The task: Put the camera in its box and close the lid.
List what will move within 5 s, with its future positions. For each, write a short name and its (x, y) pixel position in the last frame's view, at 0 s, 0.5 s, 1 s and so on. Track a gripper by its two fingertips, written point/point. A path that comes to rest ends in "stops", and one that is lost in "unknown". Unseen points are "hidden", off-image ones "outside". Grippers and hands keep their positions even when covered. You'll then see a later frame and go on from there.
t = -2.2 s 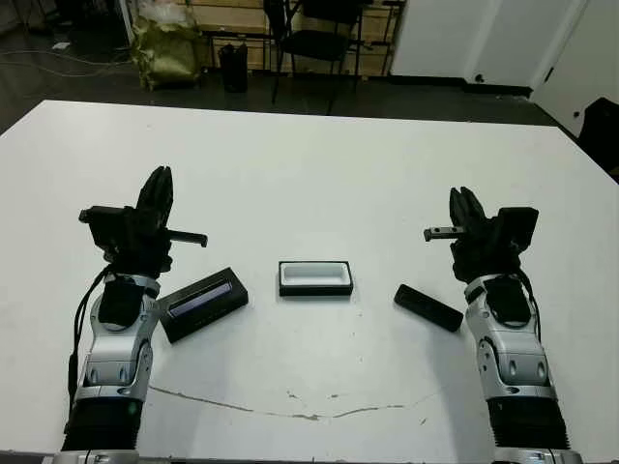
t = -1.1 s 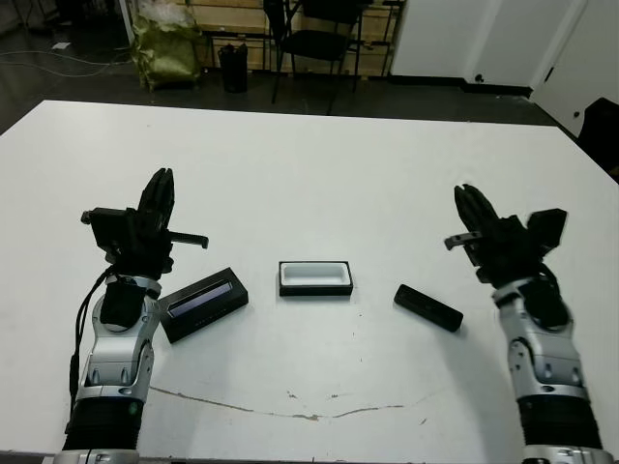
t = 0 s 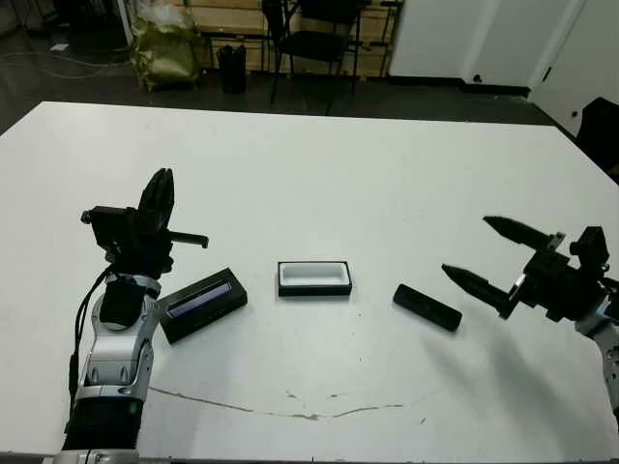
right gripper: (442, 266)/(483, 218) (448, 302)/(476, 257) (447, 308)/(468, 266) (447, 314)/(461, 275) (446, 315)/(453, 289) (444, 311)/(446, 301) (445, 304)/(448, 298) (450, 294)/(453, 288) (448, 311)/(457, 277) (440, 327)/(449, 274) (431, 339)/(434, 281)

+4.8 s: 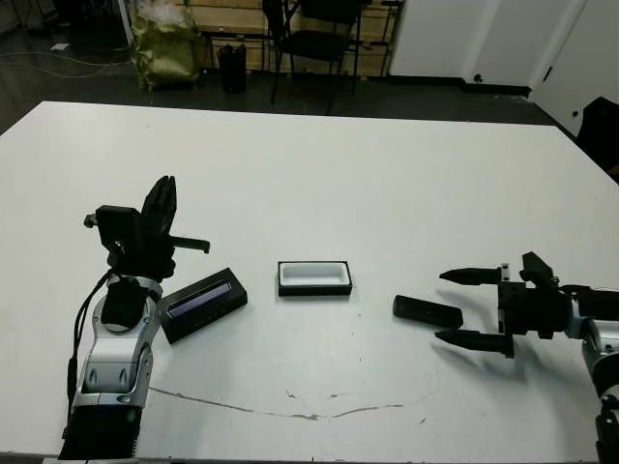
small black camera: (427, 312) (427, 312) (428, 303) (428, 299) (427, 295) (423, 289) (423, 288) (423, 289) (420, 290) (407, 293) (407, 293)
right gripper: (434, 334)/(439, 276) (426, 345)/(427, 288) (426, 320)/(433, 278) (428, 309)/(436, 273) (428, 305)/(439, 271) (427, 299)/(446, 270) (425, 299)/(445, 269) (421, 306)/(439, 271) (417, 310)/(433, 274) (414, 299)/(419, 282) (419, 292)/(422, 284)

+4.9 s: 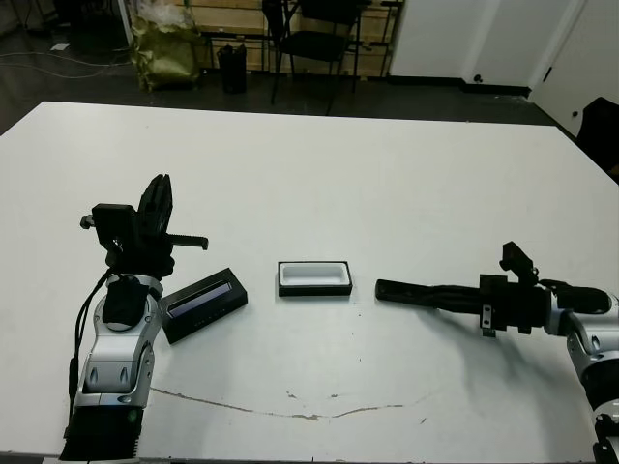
small black camera: (407, 293) (407, 293) (407, 293) (407, 294) (406, 291) (409, 282) (417, 270) (411, 243) (380, 220) (342, 236) (322, 257)
right gripper: (417, 299)/(420, 291) (429, 265)/(433, 256) (422, 278)/(429, 252) (409, 304)/(416, 262) (405, 307)/(409, 273) (410, 293)/(411, 280) (416, 284)/(419, 270) (410, 260)/(414, 246) (383, 238)/(385, 220) (350, 252)/(349, 230) (333, 271)/(329, 247)

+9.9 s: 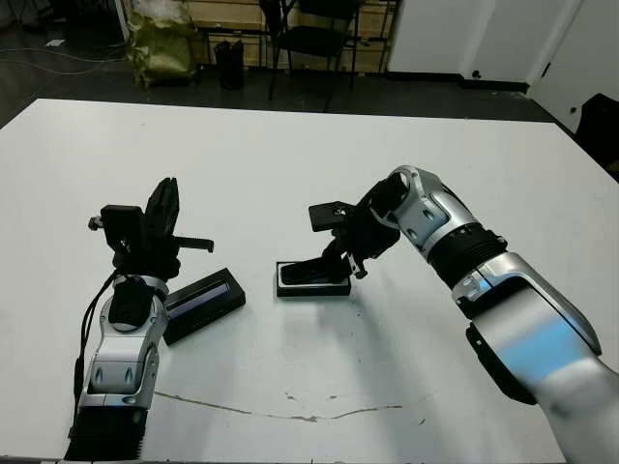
right gripper: (327, 282)/(320, 259) (325, 282)/(318, 259) (321, 283)/(308, 250) (321, 281)/(308, 231) (324, 211)/(335, 169) (336, 199)/(347, 179) (343, 216)/(346, 210) (336, 240)/(339, 233) (330, 263)/(331, 257) (329, 272)/(331, 266) (351, 233)/(354, 228)

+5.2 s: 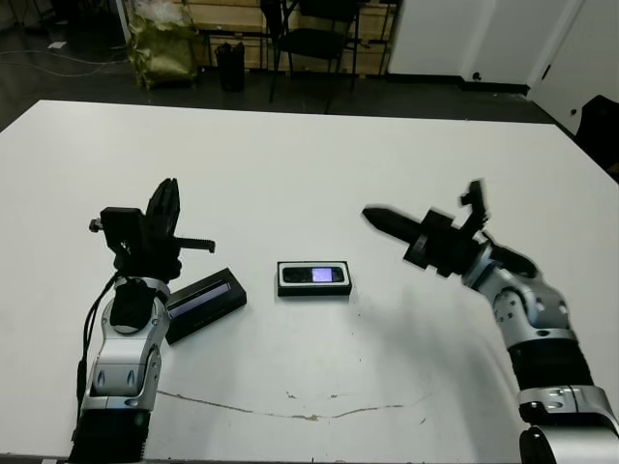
left gripper: (168, 178)/(175, 179) (152, 174)/(160, 174) (126, 179)/(134, 181) (124, 206)/(137, 212) (148, 227)/(180, 259) (159, 246)/(199, 298) (170, 260)/(205, 313) (176, 274)/(209, 324) (177, 286)/(211, 331) (179, 282)/(215, 323) (187, 285)/(210, 314)
right gripper: (363, 213)/(365, 209) (427, 185)/(434, 181) (456, 200)/(463, 199) (461, 203)/(470, 202) (469, 210)/(478, 210) stops

